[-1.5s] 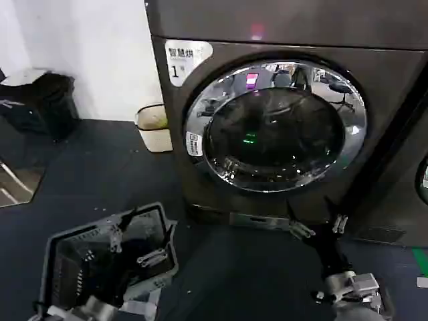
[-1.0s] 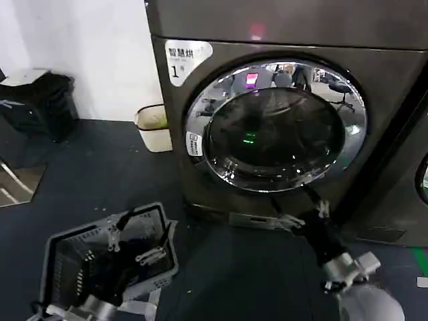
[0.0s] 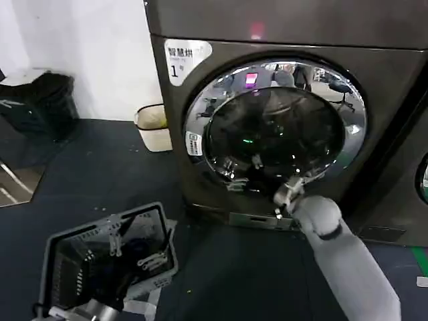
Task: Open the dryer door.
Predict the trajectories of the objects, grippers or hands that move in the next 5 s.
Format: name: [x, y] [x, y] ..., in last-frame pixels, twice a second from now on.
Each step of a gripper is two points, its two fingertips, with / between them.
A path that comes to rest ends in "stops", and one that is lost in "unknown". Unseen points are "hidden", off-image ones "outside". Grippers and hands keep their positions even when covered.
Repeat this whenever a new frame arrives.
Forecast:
round chrome-rimmed dryer door: [276, 126] [276, 128] [276, 129] [276, 133] [276, 142] [276, 153] [282, 161] [287, 168] [293, 176] [298, 184] [326, 205]
left gripper: [136, 214]/[171, 227] [138, 215]/[173, 228] [139, 215]/[174, 229] [136, 210]/[170, 225] [125, 198]/[157, 213] [125, 181]/[155, 192] [147, 160]/[174, 175] [172, 159]/[195, 178] [198, 170]/[217, 195] [224, 181]/[239, 212] [257, 196]/[276, 233]
right gripper: [209, 175]/[237, 152] [197, 175]/[224, 149] [184, 176]/[211, 145] [182, 187]/[204, 151] [195, 215]/[207, 174] [211, 240]/[216, 196] [231, 264]/[228, 217] [268, 257]/[269, 212] [317, 230]/[331, 191] [366, 203]/[393, 170] outside

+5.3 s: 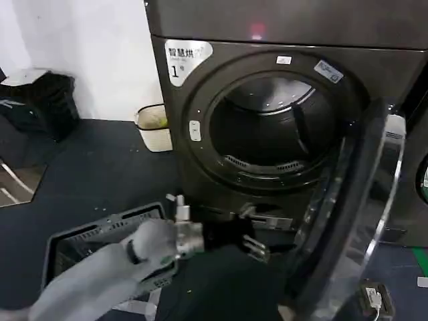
round chrome-rimmed dryer door: [348, 215] [385, 219] [408, 214] [417, 199] [416, 183] [418, 187] stops
left gripper: [281, 207]/[296, 247] [333, 217]/[350, 261] [391, 219]/[411, 264] [395, 203]/[414, 241] [381, 186]/[399, 220] [384, 183]/[403, 219] [394, 183]/[412, 220] [404, 182]/[421, 222] [413, 183]/[427, 224] [406, 184]/[420, 225] [375, 180]/[395, 220]

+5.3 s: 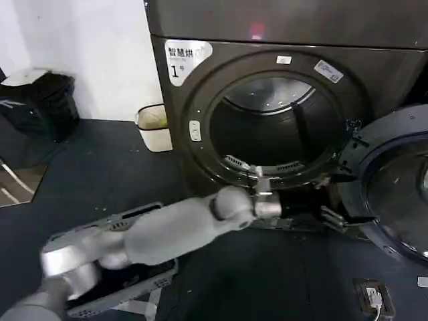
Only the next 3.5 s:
left gripper: [358, 178]/[377, 219] [314, 176]/[329, 216] [251, 186]/[262, 223] [189, 200]/[197, 234] [150, 214]/[151, 248] [111, 227]/[105, 262] [110, 229]/[104, 264] [109, 231]/[102, 266]

